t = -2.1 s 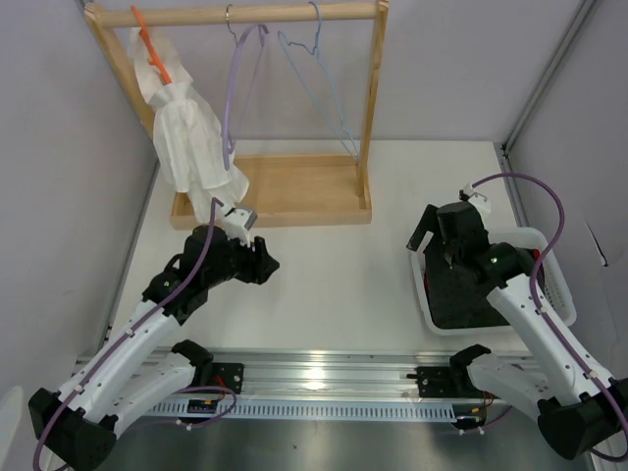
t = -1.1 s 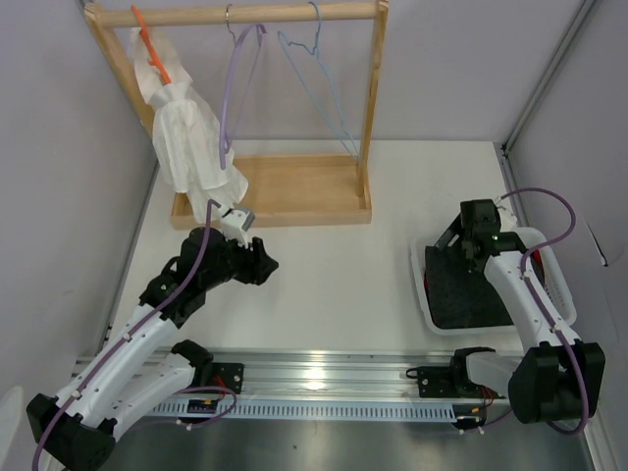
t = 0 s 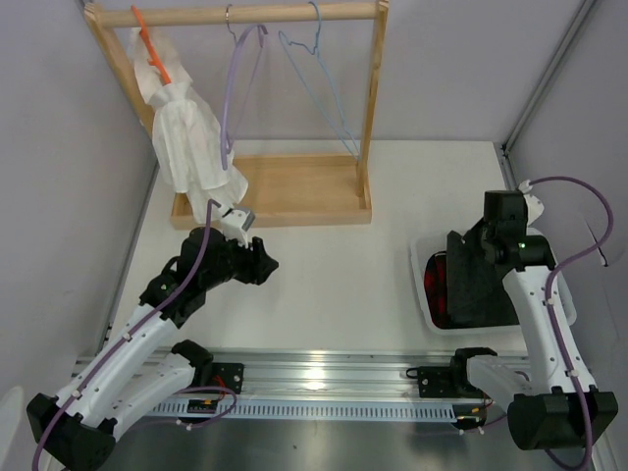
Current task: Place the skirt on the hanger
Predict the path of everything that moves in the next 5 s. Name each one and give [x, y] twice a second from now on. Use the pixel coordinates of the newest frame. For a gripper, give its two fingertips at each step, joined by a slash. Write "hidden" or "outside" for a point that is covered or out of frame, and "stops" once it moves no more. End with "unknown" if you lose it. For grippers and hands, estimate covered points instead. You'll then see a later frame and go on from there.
dark grey dotted skirt: [488, 280] [485, 264] [428, 248] [374, 260] [328, 272] [328, 272] [328, 272] [328, 272] [338, 263] [349, 254] [354, 251]
robot's left gripper: [262, 258]/[277, 264] [262, 258]/[277, 264] [262, 257]/[277, 263] [252, 254]/[269, 259] [240, 250]/[260, 253] [278, 258]/[296, 261] [316, 236]/[336, 243] [318, 239]/[336, 247] [314, 239]/[322, 242] [304, 236]/[311, 239] [296, 248]/[311, 254]
robot's right gripper: [473, 240]/[473, 240] [477, 214]/[477, 214] [401, 196]/[401, 196] [333, 224]/[333, 224] [288, 240]/[317, 236] [351, 237]/[374, 240] [360, 248]/[383, 251] [363, 261]/[383, 263] [373, 261]/[373, 261] [369, 224]/[369, 224] [366, 222]/[366, 222]

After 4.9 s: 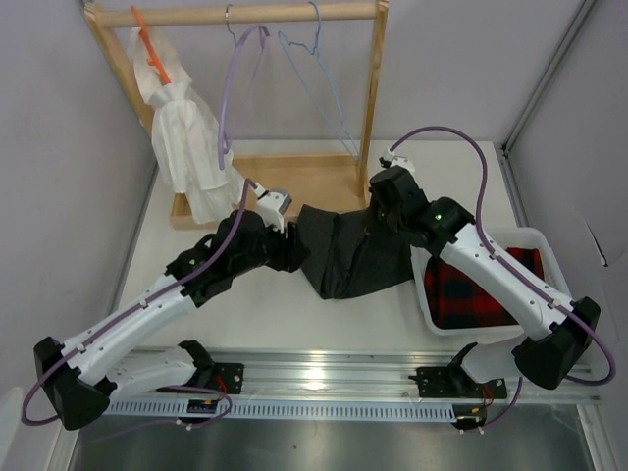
dark grey dotted skirt: [354, 250] [353, 258] [339, 264] [334, 266] [333, 267] [333, 267] [332, 267] [332, 267] [325, 270] [323, 272] [321, 273]
robot's left gripper: [294, 246]/[309, 252] [308, 276]/[323, 282] [287, 290]/[304, 292] [297, 321]/[314, 320] [302, 323]/[318, 317] [309, 318]/[320, 313] [314, 304]/[314, 304] [298, 291]/[298, 291] [275, 296]/[275, 296] [278, 306]/[287, 303] [272, 312]/[284, 308]
robot's right gripper: [367, 223]/[367, 223] [355, 217]/[355, 217] [361, 219]/[361, 219] [370, 222]/[370, 222] [380, 223]/[380, 223] [380, 226]/[380, 226] [381, 226]/[381, 226] [379, 227]/[379, 227] [368, 265]/[368, 265] [370, 271]/[370, 271] [369, 271]/[369, 271]

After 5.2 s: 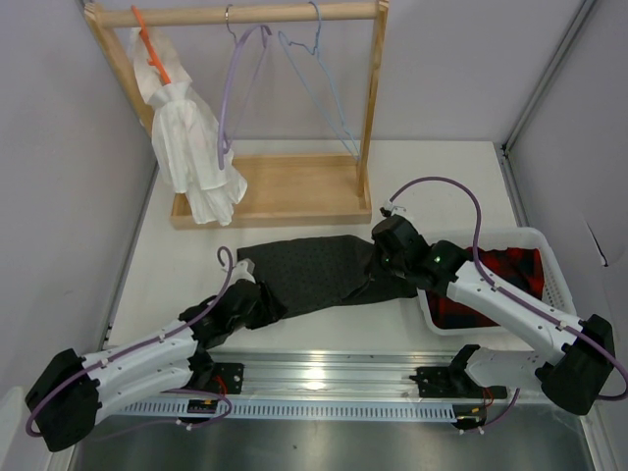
dark grey dotted skirt: [321, 274] [322, 274] [322, 269] [312, 265] [301, 259] [293, 257] [300, 266] [304, 263] [302, 238] [302, 219] [307, 235]
robot's left gripper: [271, 313]/[284, 309] [285, 308]/[288, 307] [266, 281]/[266, 281] [251, 283]/[251, 283] [219, 214]/[219, 214] [200, 229]/[200, 229] [238, 219]/[238, 219] [238, 212]/[238, 212] [226, 200]/[226, 200] [222, 183]/[222, 183] [212, 209]/[212, 209]
robot's right gripper: [369, 271]/[369, 271] [369, 270]/[369, 270] [372, 272]/[372, 272] [379, 295]/[379, 295] [390, 208]/[390, 208] [398, 210]/[398, 210] [374, 218]/[374, 218] [370, 212]/[370, 212] [391, 193]/[391, 193] [397, 175]/[397, 175] [412, 187]/[412, 187]

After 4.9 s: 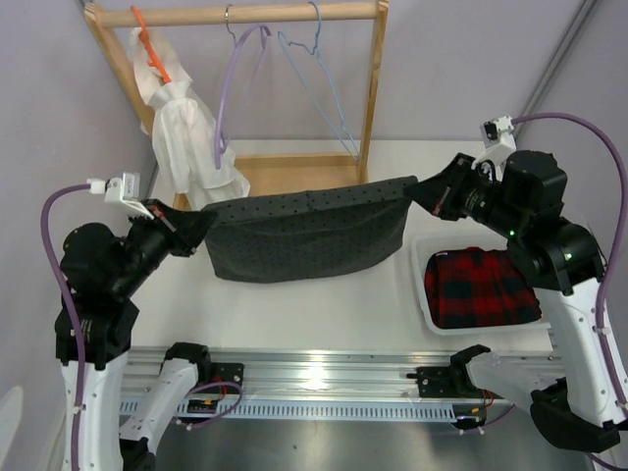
dark grey dotted skirt: [307, 232] [310, 247] [313, 259] [316, 271] stops
robot's left gripper: [213, 210]/[213, 210] [235, 190]/[235, 190] [246, 204]/[246, 204] [248, 276]/[249, 275] [238, 254]/[249, 250] [246, 205]/[259, 207] [298, 53]/[322, 47] [301, 65]/[328, 58] [307, 74]/[332, 68] [311, 75]/[320, 73] [304, 66]/[304, 66]
robot's right gripper: [411, 187]/[411, 187] [382, 182]/[382, 182] [375, 201]/[375, 201] [384, 277]/[385, 277] [373, 256]/[394, 264] [374, 219]/[396, 226] [381, 219]/[403, 226] [384, 219]/[406, 225] [387, 218]/[408, 224] stops

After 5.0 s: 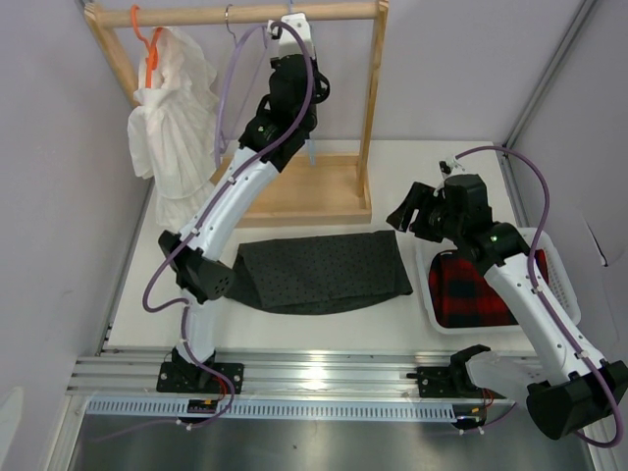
light blue wire hanger: [312, 85] [308, 80] [300, 77] [296, 109] [293, 150] [309, 255] [323, 292] stops
robot's left gripper: [302, 64]/[302, 64] [306, 57]/[306, 57] [303, 46]/[303, 46] [298, 93]/[298, 93] [294, 135]/[294, 135] [309, 258]/[309, 258] [324, 280]/[324, 280] [329, 280]/[329, 280] [327, 281]/[327, 281] stops
robot's right gripper: [390, 218]/[411, 224] [390, 219]/[411, 225] [392, 218]/[412, 224] [393, 218]/[414, 224] [395, 222]/[416, 228] [390, 249]/[412, 252] [377, 267]/[400, 268] [380, 285]/[399, 286] [377, 288]/[393, 289] [380, 293]/[397, 294] [377, 288]/[394, 290]

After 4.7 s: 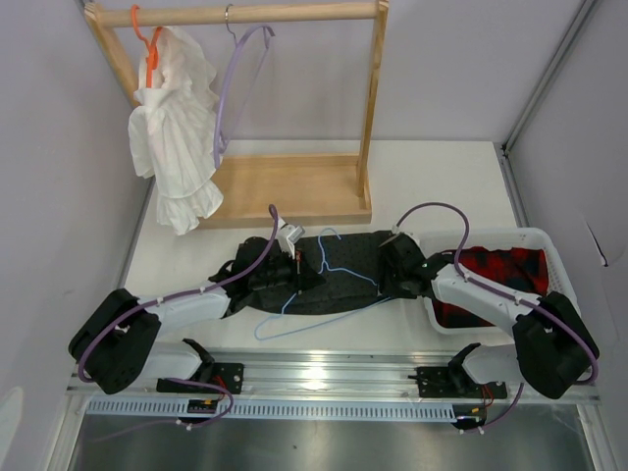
dark grey dotted skirt: [317, 273] [317, 273] [317, 272] [320, 273] [323, 274] [324, 274] [327, 272] [333, 270] [336, 268] stops
light blue wire hanger: [324, 294] [323, 294] [321, 291] [320, 289] [314, 286] [306, 285] [309, 273] [312, 265] [314, 261] [316, 259] [319, 252]
robot's left gripper: [325, 280]/[325, 280] [321, 279]/[321, 279] [320, 276]/[320, 276] [319, 275]/[319, 275] [310, 271]/[310, 271] [298, 269]/[298, 269] [299, 254]/[299, 254] [301, 246]/[301, 246] [304, 244]/[304, 244] [305, 242]/[305, 242] [305, 233]/[305, 233]
robot's right gripper: [379, 291]/[396, 293] [379, 288]/[393, 290] [384, 276]/[386, 276] [388, 272]/[390, 272] [386, 267]/[388, 267] [388, 265]/[390, 266] [390, 264]/[392, 265] [397, 260]/[399, 260] [397, 252]/[398, 253] stops

